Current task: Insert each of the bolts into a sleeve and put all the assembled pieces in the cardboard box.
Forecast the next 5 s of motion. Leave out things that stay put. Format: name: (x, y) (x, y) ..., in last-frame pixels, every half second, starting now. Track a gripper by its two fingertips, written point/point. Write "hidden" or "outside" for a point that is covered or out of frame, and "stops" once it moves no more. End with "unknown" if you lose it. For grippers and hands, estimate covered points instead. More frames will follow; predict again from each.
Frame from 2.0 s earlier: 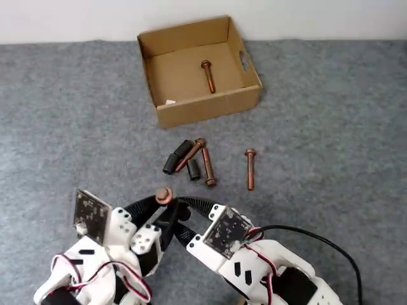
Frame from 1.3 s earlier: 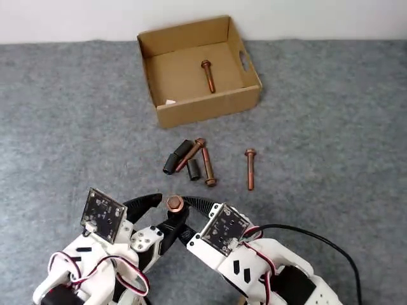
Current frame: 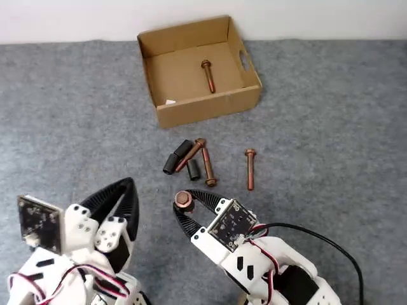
copper bolt: (184, 201) (228, 160) (225, 96) (209, 58) (199, 61) hidden hidden hidden hidden hidden (189, 91)
black sleeve: (184, 206) (228, 167) (231, 130) hidden hidden hidden hidden hidden hidden hidden (196, 95)
left gripper: (128, 179)/(133, 180) (110, 180)/(115, 181) (116, 197)/(121, 198) (117, 201)/(122, 202) (116, 202)/(121, 203) (112, 202)/(117, 203) (109, 203)/(114, 203) stops
right gripper: (176, 206)/(189, 192) (216, 163)/(236, 159) (212, 99)/(234, 97) (198, 61)/(216, 58) (190, 69)/(206, 64) (189, 78)/(206, 72) (189, 87)/(207, 80) (188, 99)/(206, 91) (182, 118)/(199, 112) (184, 157)/(201, 153) (183, 172)/(201, 168)

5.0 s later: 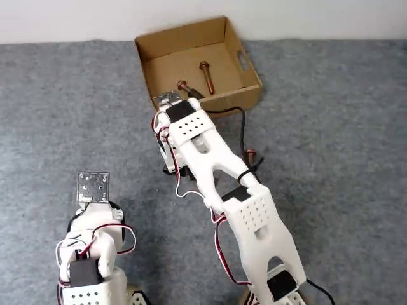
black sleeve: (193, 170) (193, 170) hidden (196, 166) hidden (284, 200) (287, 206) stops
left gripper: (107, 203)/(113, 203) (107, 203)/(113, 203) (107, 203)/(113, 203) (107, 203)/(113, 203) (103, 197)/(109, 198) (97, 190)/(102, 190) (100, 176)/(109, 177) (144, 155)/(157, 158) (173, 146)/(188, 151) (184, 146)/(200, 152) (187, 149)/(204, 156)
right gripper: (183, 172)/(201, 168) (185, 171)/(200, 168) (183, 160)/(195, 157) (188, 162)/(202, 160) (243, 180)/(259, 180) (269, 194)/(286, 197) (275, 202)/(292, 207) stops

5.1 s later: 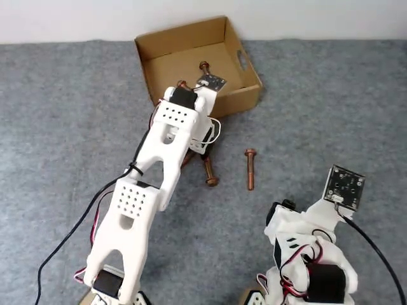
black sleeve: (287, 207) (287, 207) (287, 207) (287, 207) (284, 206) (268, 205) (246, 207) (225, 209) (207, 209) (189, 210) (181, 210)
copper bolt: (192, 154) (190, 154) (192, 153) (195, 151) (194, 150) (182, 169) (169, 176) (156, 182) (160, 180) (165, 177) (167, 178)
left gripper: (187, 150)/(204, 157) (182, 146)/(199, 151) (187, 147)/(199, 152) (193, 145)/(202, 150) (193, 141)/(203, 146) (180, 158)/(192, 162) (163, 165)/(176, 168) (146, 172)/(161, 174) (148, 170)/(165, 171) (151, 167)/(170, 168) (153, 168)/(172, 170)
right gripper: (276, 203)/(293, 208) (276, 203)/(293, 208) (276, 203)/(293, 208) (276, 203)/(293, 208) (273, 203)/(290, 208) (257, 204)/(275, 206) (236, 208)/(254, 206) (216, 212)/(233, 206) (197, 213)/(213, 203) (178, 215)/(193, 200) (171, 217)/(184, 199)

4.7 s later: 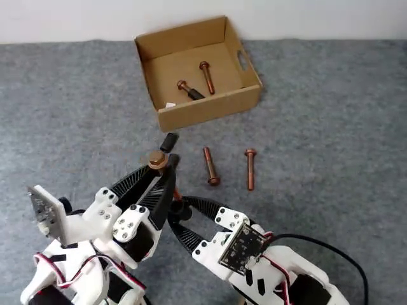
black sleeve: (181, 210) (182, 210) (182, 211) (182, 213) (181, 214) (181, 213) (189, 206) (235, 184) (242, 163) hidden hidden
copper bolt: (167, 176) (168, 180) (169, 184) (169, 198) (172, 210) (179, 212) (188, 203) (235, 178) (243, 156) (225, 126) (208, 96)
left gripper: (151, 166)/(172, 167) (154, 170)/(173, 171) (157, 173)/(174, 175) (158, 192)/(176, 195) (162, 202)/(185, 208) (161, 199)/(190, 212) (135, 187)/(139, 189) (102, 186)/(107, 187) (113, 193)/(118, 193) stops
right gripper: (170, 216)/(184, 199) (171, 217)/(183, 200) (171, 219)/(182, 200) (172, 221)/(182, 201) (173, 221)/(181, 202) (173, 220)/(182, 201) (177, 210)/(191, 193) (224, 183)/(244, 180) (231, 162)/(251, 160) (214, 131)/(233, 128) (198, 101)/(215, 97)

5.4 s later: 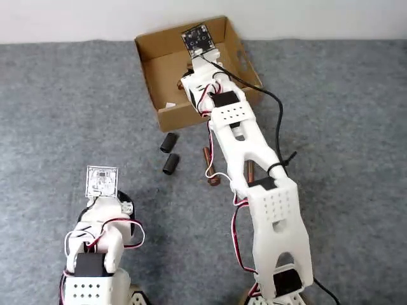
copper bolt: (194, 72) hidden hidden hidden (209, 90) (209, 90) (209, 90) (209, 90) hidden (209, 90) (209, 90)
black sleeve: (171, 164) (171, 164) (171, 164) (171, 164) (171, 164) (171, 163) (170, 160) (169, 156) (195, 148) hidden hidden
left gripper: (115, 191)/(120, 192) (107, 190)/(112, 191) (103, 190)/(108, 190) (103, 190)/(108, 190) (103, 190)/(108, 190) (103, 190)/(108, 190) (103, 190)/(108, 190) (103, 190)/(108, 190) (113, 189)/(118, 189) (105, 168)/(111, 168) (144, 164)/(153, 165)
right gripper: (185, 76)/(201, 71) (187, 84)/(205, 78) (185, 98)/(204, 91) (174, 126)/(193, 121) (163, 156)/(181, 154) (161, 165)/(180, 162) (161, 161)/(178, 159) (161, 158)/(176, 156) (188, 144)/(203, 143) (260, 176)/(275, 179) (274, 181)/(289, 186)

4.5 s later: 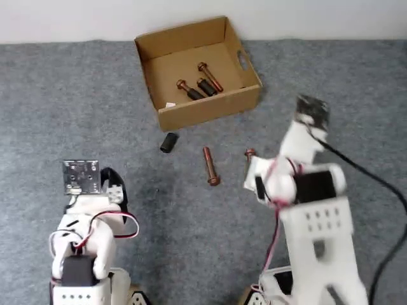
black sleeve: hidden hidden hidden (312, 196) (315, 198) (316, 198) (314, 198) (306, 196) (294, 194) (279, 193) (269, 193)
copper bolt: (251, 168) (251, 168) (251, 168) (251, 168) (251, 168) (248, 168) (243, 167) (244, 152) (243, 141) (223, 160) (211, 168)
left gripper: (105, 168)/(111, 168) (144, 164)/(153, 165) (183, 159)/(195, 161) (222, 154)/(237, 157) (239, 158)/(258, 161) (244, 160)/(258, 162) (239, 158)/(249, 160) (241, 142)/(251, 145) (241, 129)/(252, 133) (220, 148)/(232, 152) (207, 157)/(219, 161)
right gripper: (260, 176)/(275, 179) (274, 181)/(289, 186) (288, 186)/(303, 193) (301, 191)/(317, 200) (304, 192)/(320, 202) (305, 193)/(321, 203) (303, 192)/(319, 202) (295, 191)/(312, 200) (283, 191)/(300, 197) (268, 192)/(286, 196) (258, 192)/(277, 195)

